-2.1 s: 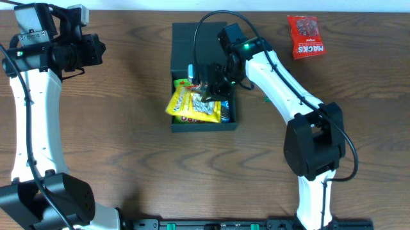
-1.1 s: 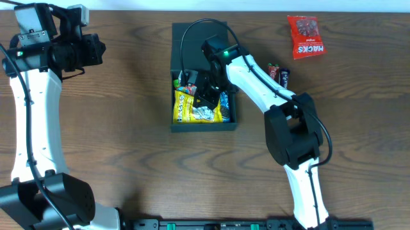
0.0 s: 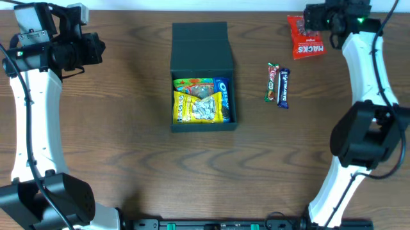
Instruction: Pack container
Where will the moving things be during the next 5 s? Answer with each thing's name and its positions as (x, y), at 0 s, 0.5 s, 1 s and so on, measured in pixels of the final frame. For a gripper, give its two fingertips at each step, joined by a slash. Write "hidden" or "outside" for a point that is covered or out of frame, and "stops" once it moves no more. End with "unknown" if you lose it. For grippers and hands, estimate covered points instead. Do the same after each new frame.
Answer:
red Hacks candy bag: (306, 37) (308, 37) (314, 35) (313, 35) (303, 39) (300, 48) (302, 54) (303, 54) (305, 53) (309, 52) (300, 51)
left gripper: (104, 45)/(104, 48) (137, 42)/(137, 45) (145, 40)/(145, 43) (145, 40)/(145, 43) (144, 40)/(144, 43) (143, 40)/(143, 43) stops
right gripper: (306, 24)/(306, 20) (301, 44)/(303, 28) (308, 45)/(310, 36) (307, 43)/(309, 38) (300, 41)/(300, 36) (300, 30)/(299, 24) (292, 34)/(289, 22) (289, 51)/(286, 34) (293, 56)/(289, 41) (300, 51)/(298, 45) (292, 48)/(290, 43)

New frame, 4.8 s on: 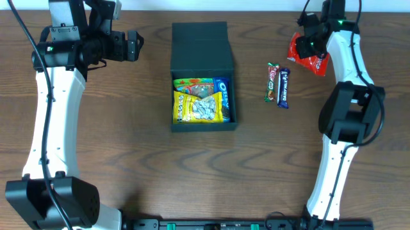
red Hacks candy bag: (308, 55) (287, 45) (247, 63) (209, 97) (202, 105) stops
left gripper: (143, 40)/(143, 43) (137, 39)/(137, 42) (130, 37)/(130, 41) (127, 37)/(127, 40) stops
right gripper: (300, 52)/(298, 47) (279, 43)/(278, 37) (241, 63)/(239, 58) (203, 97)/(200, 93) (195, 106)/(192, 102) (199, 104)/(191, 91) (197, 105)/(192, 96) (208, 102)/(209, 98) (241, 90)/(250, 89) (262, 84)/(273, 83) (263, 82)/(270, 82)

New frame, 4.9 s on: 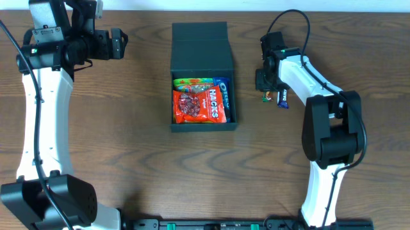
red and green chocolate bar: (268, 82) (263, 71) (216, 61) (196, 78) (195, 85) stops
blue Dairy Milk bar: (283, 88) (283, 88) (283, 88) (283, 88) (283, 88) (283, 88) (282, 88) (272, 78) (250, 71) (227, 93) (228, 94)
left gripper: (127, 37)/(127, 40) (127, 37)/(127, 40) (121, 38)/(121, 42) stops
right gripper: (264, 84)/(270, 84) (260, 73)/(266, 73) (218, 65)/(221, 60) (200, 78)/(203, 72) (230, 72)/(228, 62) (261, 73)/(266, 66) (274, 81)/(285, 79) (267, 70)/(273, 69) (245, 61)/(251, 60) (222, 81)/(229, 80) (226, 87)/(231, 86)

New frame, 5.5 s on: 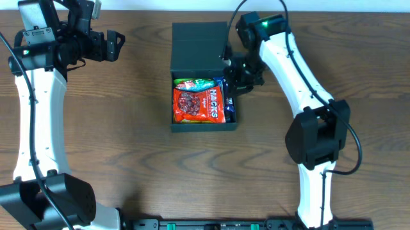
dark green box lid: (201, 47) (201, 47) (201, 47) (201, 47) (201, 46) (202, 46) (201, 44) (204, 34) (204, 43) (204, 96) (204, 99)
left gripper: (124, 37)/(124, 40) (125, 37)/(125, 40) (138, 39)/(138, 43) (159, 52)/(159, 55) (166, 55)/(166, 58) (171, 58)/(171, 61) (171, 51)/(171, 54) (170, 25)/(170, 31) (167, 31)/(167, 38) (170, 47)/(170, 50) (159, 58)/(159, 60)
right gripper: (229, 93)/(233, 91) (231, 105)/(233, 104) (241, 68)/(241, 65) (249, 61)/(249, 58) (242, 60)/(242, 57) (234, 59)/(234, 56) (234, 57)/(234, 48) (239, 40)/(239, 32) (248, 48)/(248, 45) (271, 42)/(271, 39) (282, 42)/(282, 39)

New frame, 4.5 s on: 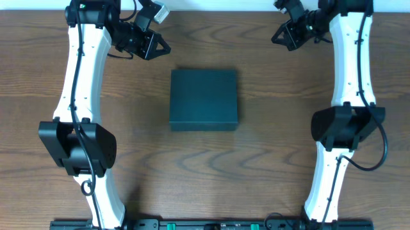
left gripper: (170, 49)/(170, 51) (159, 58)/(158, 61) (153, 90)/(152, 93) (156, 149)/(155, 152) (159, 171)/(157, 173) (147, 164)/(143, 171) (150, 151)/(143, 169) (148, 145)/(146, 165) stops
right gripper: (272, 42)/(272, 38) (283, 42)/(283, 39) (291, 82)/(291, 79) (290, 167)/(295, 161) (271, 183)/(304, 170) (271, 181)/(303, 172) (270, 181)/(303, 172) (270, 181)/(303, 172) (270, 181)/(303, 172) (279, 165)/(316, 156) (267, 164)/(297, 162)

